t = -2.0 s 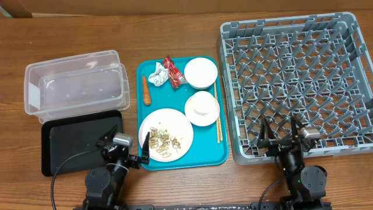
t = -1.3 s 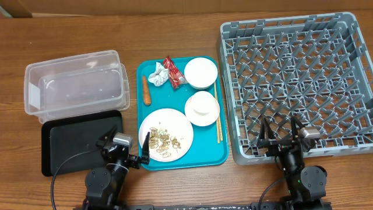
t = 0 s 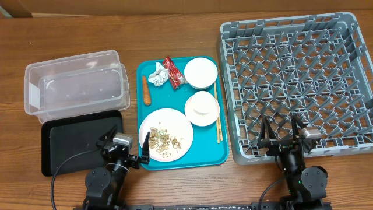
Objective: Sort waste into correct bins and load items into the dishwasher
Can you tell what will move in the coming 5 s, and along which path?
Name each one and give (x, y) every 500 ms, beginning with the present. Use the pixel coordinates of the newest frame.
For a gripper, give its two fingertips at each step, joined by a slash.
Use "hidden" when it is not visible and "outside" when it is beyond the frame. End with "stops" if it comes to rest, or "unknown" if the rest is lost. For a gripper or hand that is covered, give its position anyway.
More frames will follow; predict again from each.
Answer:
white cup: (202, 104) (202, 104) (202, 104) (202, 104) (202, 104) (202, 104) (202, 104) (202, 104) (198, 99) (197, 88) (196, 79)
robot's left gripper: (118, 126)/(148, 133) (118, 126)/(148, 133) (118, 126)/(148, 132) (132, 124)/(159, 135) (137, 101)/(165, 106) (178, 99)/(202, 101) (187, 100)/(204, 102) (189, 97)/(195, 97) (184, 96)/(184, 96) (174, 78)/(174, 78) (185, 79)/(185, 79)
robot's right gripper: (264, 118)/(293, 116) (255, 123)/(280, 115) (263, 117)/(291, 115) (249, 103)/(277, 105) (245, 102)/(271, 107) (244, 103)/(271, 109) (242, 103)/(268, 110) (242, 104)/(268, 112) (242, 105)/(268, 112) (224, 91)/(236, 89) (202, 99)/(213, 89)

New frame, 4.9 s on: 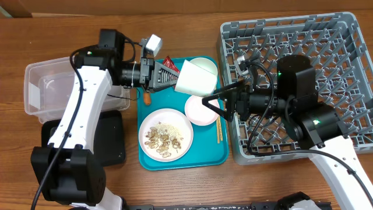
white cup: (196, 79) (195, 79) (194, 79) (197, 80) (197, 80) (207, 83) (239, 94) (270, 105) (277, 119) (276, 123) (276, 123)
robot's left gripper: (184, 78)/(184, 78) (185, 78)/(185, 78) (187, 79)/(187, 79) (187, 79)/(187, 79) (187, 78)/(187, 78) (187, 79)/(187, 77) (177, 80)/(179, 75) (165, 96)/(172, 91) (92, 109)/(121, 97) (58, 130)/(94, 108) (58, 129)/(94, 107)
robot's right gripper: (203, 101)/(213, 92) (202, 96)/(211, 86) (202, 95)/(209, 86) (201, 95)/(211, 83) (200, 95)/(209, 83) (200, 93)/(207, 83) (236, 92)/(249, 89) (277, 108)/(294, 116) (272, 119)/(294, 130) (259, 97)/(279, 102) (221, 114)/(241, 115)

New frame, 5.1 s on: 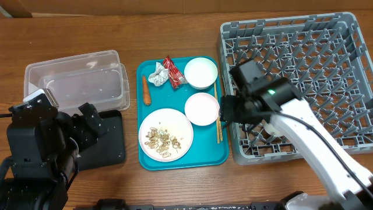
pale pink bowl: (202, 109) (202, 109) (202, 109) (198, 109) (208, 90) (266, 54) (302, 47) (305, 59) (304, 54) (302, 52) (298, 55)
robot's right gripper: (221, 115)/(240, 116) (208, 122)/(223, 123) (208, 120)/(219, 123) (212, 119)/(214, 120) (216, 99)/(216, 99) (290, 67)/(290, 67) (315, 60)/(315, 60) (312, 69)/(312, 69) (305, 66)/(305, 66) (311, 57)/(311, 57) (306, 59)/(306, 59)

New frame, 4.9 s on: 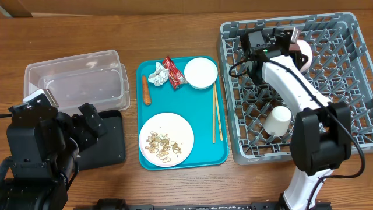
pale pink bowl: (299, 56) (294, 53) (285, 58) (269, 70) stops
white bowl: (201, 73) (201, 73) (201, 73) (201, 73) (201, 73) (201, 73) (196, 73) (186, 78) (226, 45) (342, 32) (332, 50)
robot's right gripper: (307, 60)/(307, 60) (302, 56)/(302, 56) (285, 59)/(293, 57) (246, 62)/(265, 60) (199, 76)/(211, 82) (194, 82)/(203, 90) (196, 86)/(200, 90) (201, 89)/(201, 89) (252, 55)/(252, 55) (347, 46)/(347, 46) (339, 60)/(339, 60)

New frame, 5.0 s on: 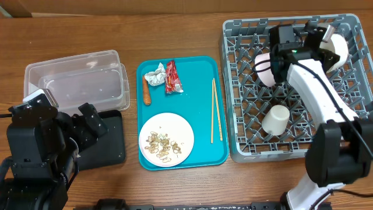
white bowl: (332, 50) (328, 62) (315, 70) (302, 77) stops
wooden chopstick: (212, 111) (212, 111) (212, 111) (212, 111) (212, 111) (212, 111) (212, 111) (212, 112) (209, 109) (211, 86) (239, 77)
robot's right gripper: (339, 60)/(339, 60) (335, 69)/(335, 69) (321, 73)/(332, 73) (284, 63)/(308, 62) (237, 75)/(271, 72) (199, 105)/(215, 101) (200, 118)/(208, 116) (208, 115)/(215, 114) (213, 123)/(213, 123) (220, 84)/(220, 84) (238, 86)/(245, 85)

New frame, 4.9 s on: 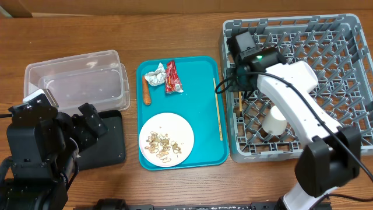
wooden chopstick: (218, 110) (218, 110) (218, 110) (217, 110) (216, 111) (216, 95) (215, 79) (215, 62) (229, 79) (241, 92) (241, 92)
robot's right gripper: (240, 85)/(242, 84) (210, 96)/(219, 93) (210, 113)/(217, 111) (213, 113)/(220, 111) (211, 117)/(216, 114) (213, 119)/(219, 117) (211, 120)/(211, 120) (222, 74)/(222, 74) (233, 82)/(248, 79) (205, 85)/(238, 74) (249, 97)/(289, 88)

